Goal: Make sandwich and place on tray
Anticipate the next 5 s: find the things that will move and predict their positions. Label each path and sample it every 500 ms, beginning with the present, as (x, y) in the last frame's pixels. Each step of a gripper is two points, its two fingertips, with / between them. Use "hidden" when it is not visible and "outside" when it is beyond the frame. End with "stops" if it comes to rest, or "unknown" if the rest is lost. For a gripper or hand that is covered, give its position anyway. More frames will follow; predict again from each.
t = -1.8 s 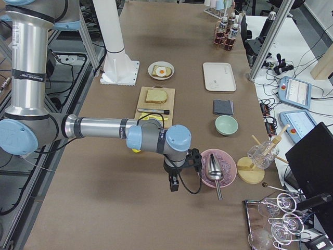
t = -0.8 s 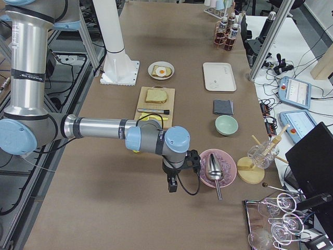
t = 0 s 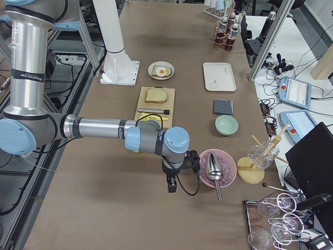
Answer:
robot's left gripper: (180, 1)/(177, 4) (180, 1)/(177, 4) (185, 0)/(182, 3) outside outside/(193, 2) (192, 17)/(189, 19) (183, 31)/(181, 33) (181, 37)/(179, 39) stops
robot's right gripper: (168, 170)/(170, 189) (168, 169)/(170, 189) (172, 160)/(176, 178) (179, 147)/(185, 164) (184, 135)/(190, 151) (184, 115)/(186, 130) (173, 96)/(172, 109) (162, 91)/(161, 103) (155, 93)/(154, 104) (152, 96)/(151, 105) (151, 97)/(150, 106)

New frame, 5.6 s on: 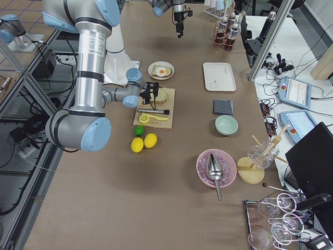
plain bread slice: (157, 96) (159, 92) (161, 89) (161, 81) (161, 72) (161, 65) stops
robot's right gripper: (150, 98)/(149, 104) (150, 98)/(150, 99) (154, 90)/(154, 91) (158, 78)/(158, 79) (157, 68)/(157, 69) (154, 69)/(154, 70) (154, 70)/(153, 70) (154, 69)/(154, 70) (156, 69)/(156, 70) (159, 64)/(158, 72) (172, 66)/(171, 77)

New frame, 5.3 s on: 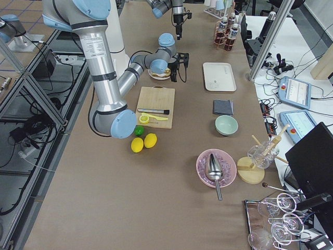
plain bread slice: (162, 67) (162, 67) (162, 67) (162, 67) (162, 67) (162, 67) (162, 67) (165, 66) (177, 62) (192, 60) (204, 63)
round white plate: (161, 70) (161, 70) (161, 70) (161, 70) (161, 70) (161, 70) (161, 71) (164, 70) (176, 66) (191, 64) (203, 67)
bread slice with fried egg: (161, 71) (161, 71) (161, 71) (161, 71) (161, 71) (161, 71) (162, 72) (164, 70) (177, 67) (191, 65) (204, 68)
robot's left gripper: (180, 41)/(178, 43) (174, 49)/(173, 51) (167, 56)/(166, 59) (166, 58)/(165, 61) (164, 61)/(163, 63) (163, 63)/(163, 65) (164, 65)/(163, 65) (165, 63)/(165, 63) (175, 58)/(175, 59) (194, 57)/(194, 57) (212, 58)/(212, 58)
robot's right gripper: (180, 78)/(180, 89) (189, 114)/(192, 128) (183, 149)/(188, 167) (176, 161)/(181, 180) (176, 162)/(181, 181) (176, 162)/(181, 181) (176, 162)/(181, 181) (176, 162)/(180, 182) (173, 164)/(178, 184) stops

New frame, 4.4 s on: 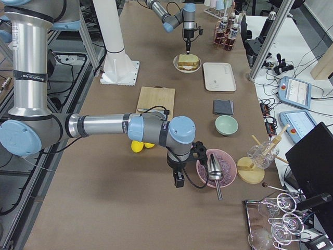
plain bread slice: (188, 59) (200, 62) (213, 66) (225, 69) (224, 71) (223, 73) stops
round white plate: (187, 63) (200, 66) (212, 69) (225, 72) (223, 75) (222, 77) stops
bread slice with fried egg: (188, 64) (200, 67) (212, 70) (225, 73) (224, 75) (223, 77) stops
robot's left gripper: (188, 57)/(188, 57) (208, 57)/(208, 57) (220, 61)/(220, 61) (221, 65)/(221, 65) (221, 63)/(222, 66) (214, 55)/(215, 59) (197, 39)/(197, 42) (190, 21)/(188, 24) (190, 4)/(187, 8) outside outside
robot's right gripper: (173, 165)/(177, 184) (172, 165)/(176, 184) (172, 165)/(176, 185) (172, 166)/(176, 185) (169, 167)/(173, 187) (169, 168)/(172, 187) (168, 168)/(172, 187) (167, 168)/(171, 188) (167, 169)/(170, 189) (166, 169)/(169, 189) (165, 170)/(167, 190)

